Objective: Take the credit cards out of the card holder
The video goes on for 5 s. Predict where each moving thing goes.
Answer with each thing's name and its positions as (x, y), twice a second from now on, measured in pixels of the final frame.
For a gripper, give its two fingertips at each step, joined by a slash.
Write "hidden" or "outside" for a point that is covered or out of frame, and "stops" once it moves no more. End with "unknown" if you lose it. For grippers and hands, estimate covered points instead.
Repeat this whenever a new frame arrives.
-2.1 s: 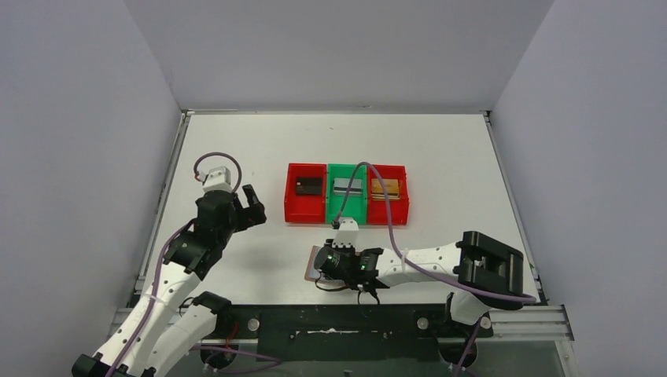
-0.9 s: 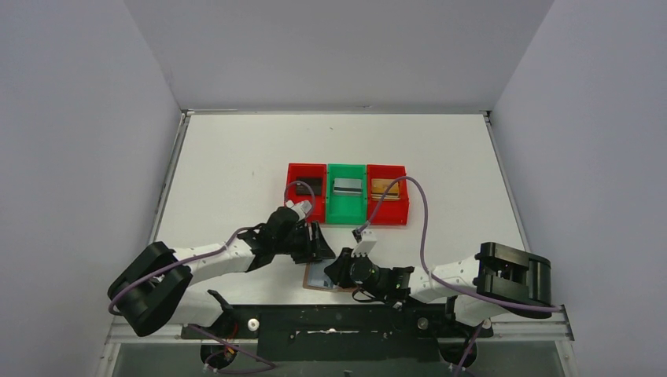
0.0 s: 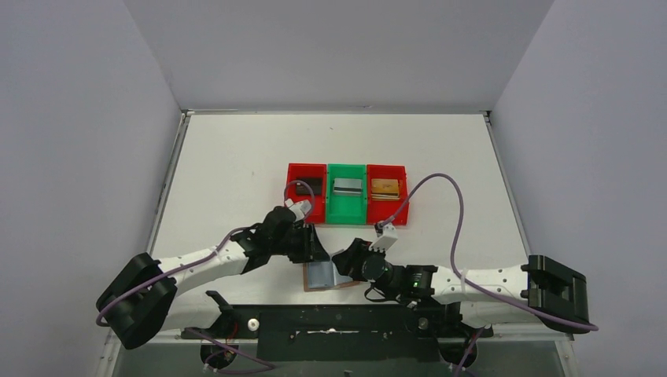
left gripper: (324, 261)/(330, 258) (334, 268)/(342, 264) (342, 274)/(353, 272) (337, 268)/(350, 266) (331, 272)/(342, 269) (329, 278)/(339, 275) (326, 278)/(335, 275) (308, 271)/(316, 266) (310, 277)/(319, 273) stops
right gripper: (331, 257)/(338, 269) (345, 254)/(351, 267) (356, 254)/(362, 268) (359, 255)/(364, 268) (349, 254)/(354, 267) (342, 256)/(346, 268) (333, 260)/(337, 271) stops

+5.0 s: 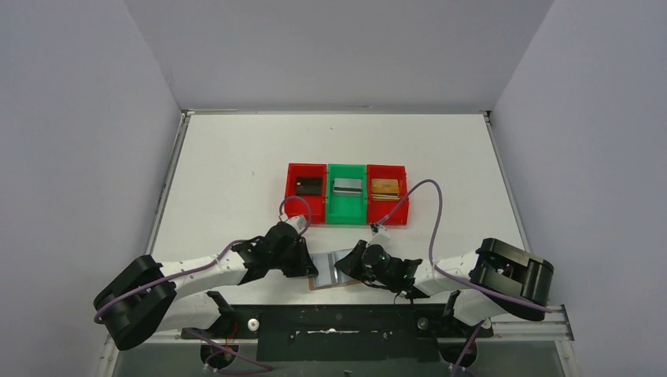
left gripper: (311, 277)/(318, 273) (309, 276)/(316, 272) (306, 275)/(314, 272) (306, 271)/(316, 267) (306, 271)/(316, 267) (306, 269)/(315, 263) (305, 269)/(315, 264) (310, 268)/(321, 263) (313, 264)/(323, 260) (306, 259)/(316, 255) (288, 253)/(297, 246)
right gripper: (335, 263)/(339, 270) (335, 266)/(339, 270) (329, 265)/(334, 270) (326, 263)/(330, 270) (327, 263)/(331, 270) (329, 262)/(334, 270) (326, 261)/(332, 269) (327, 261)/(332, 268) (328, 260)/(333, 267) (324, 259)/(329, 268) (308, 262)/(313, 272)

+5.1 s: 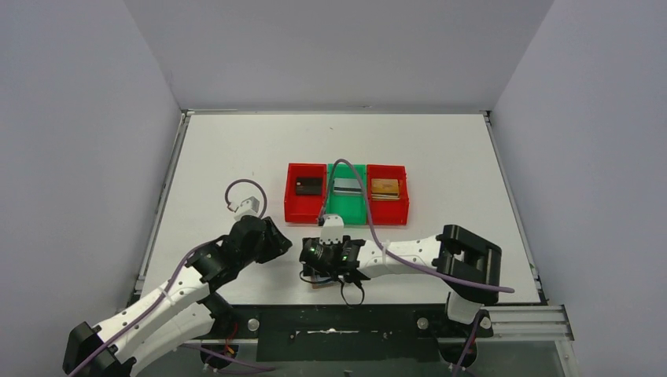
left gripper: (283, 251)/(292, 244) (281, 252)/(290, 245) (285, 254)/(295, 246) (288, 254)/(299, 247) (290, 255)/(300, 248) (295, 253)/(306, 247) (307, 257)/(321, 251) (314, 263)/(331, 258) (325, 265)/(343, 262) (333, 267)/(350, 265) (326, 266)/(339, 262)
right gripper: (304, 262)/(308, 273) (307, 262)/(311, 273) (320, 262)/(324, 273) (324, 260)/(329, 271) (321, 256)/(327, 267) (325, 254)/(331, 263) (327, 256)/(333, 264) (330, 255)/(336, 263) (342, 255)/(348, 264) (350, 254)/(356, 264) (348, 255)/(354, 265)

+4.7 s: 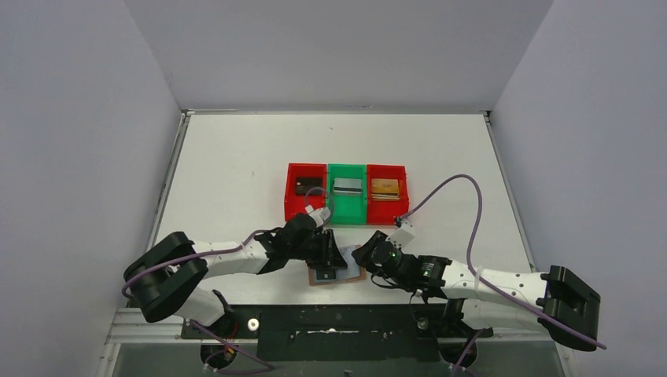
left gripper: (333, 269)/(348, 267) (320, 264)/(331, 258) (316, 273)/(326, 269) (316, 274)/(325, 271) (316, 274)/(325, 271) (316, 274)/(325, 271) (315, 274)/(324, 271) (314, 274)/(322, 271) stops
right gripper: (351, 253)/(357, 263) (345, 257)/(350, 267) (347, 260)/(350, 270) (331, 258)/(335, 270) (335, 256)/(340, 267) (342, 259)/(347, 269) (345, 263)/(348, 273) (346, 263)/(349, 272) (337, 262)/(341, 270) (327, 259)/(333, 269) (329, 262)/(334, 270)

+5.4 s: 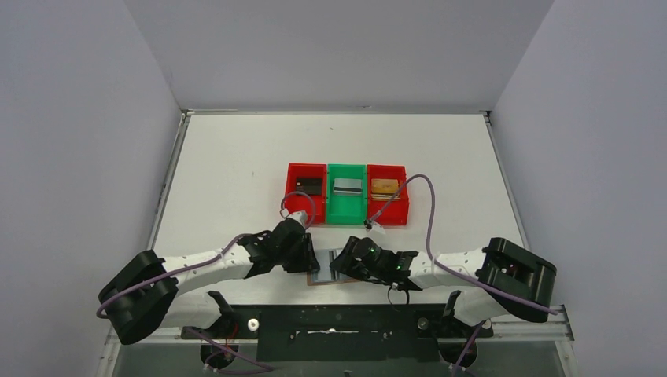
left gripper: (312, 273)/(320, 269) (311, 273)/(317, 270) (311, 273)/(317, 270) (310, 273)/(316, 270) (312, 268)/(318, 265) (326, 267)/(335, 265) stops
right gripper: (330, 263)/(336, 271) (334, 265)/(338, 271) (334, 265)/(337, 269) (337, 262)/(340, 267) (344, 263)/(346, 267) (346, 263)/(348, 268) (347, 263)/(349, 267) (347, 262)/(350, 266) stops

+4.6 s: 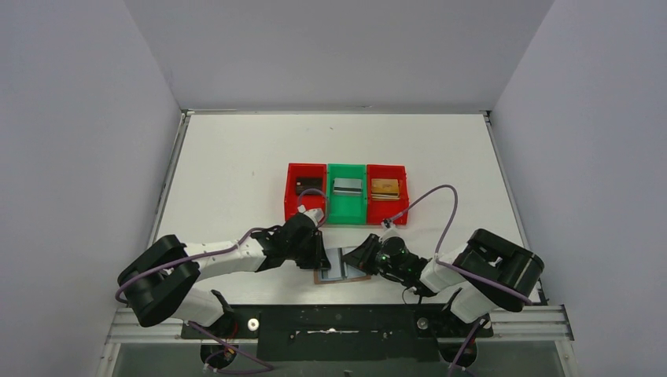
silver credit card with black stripe: (336, 263) (338, 263) (342, 262) (343, 262) (346, 261) (356, 255) (363, 253) (358, 234) (357, 209) hidden hidden
left gripper: (324, 270)/(331, 268) (325, 270)/(332, 268) (326, 270)/(334, 267) (326, 270)/(334, 267) (326, 270)/(334, 267) (326, 265)/(328, 253) (325, 251)/(310, 218) (274, 215)/(257, 184) (263, 215)/(247, 181) stops
right gripper: (343, 257)/(346, 261) (346, 257)/(348, 261) (350, 258)/(352, 262) (349, 259)/(351, 263) (352, 258)/(354, 262) (359, 254)/(361, 258) (366, 252)/(368, 256) (360, 235)/(362, 240) (357, 207)/(360, 212) (342, 198)/(345, 202) (343, 188)/(346, 192)

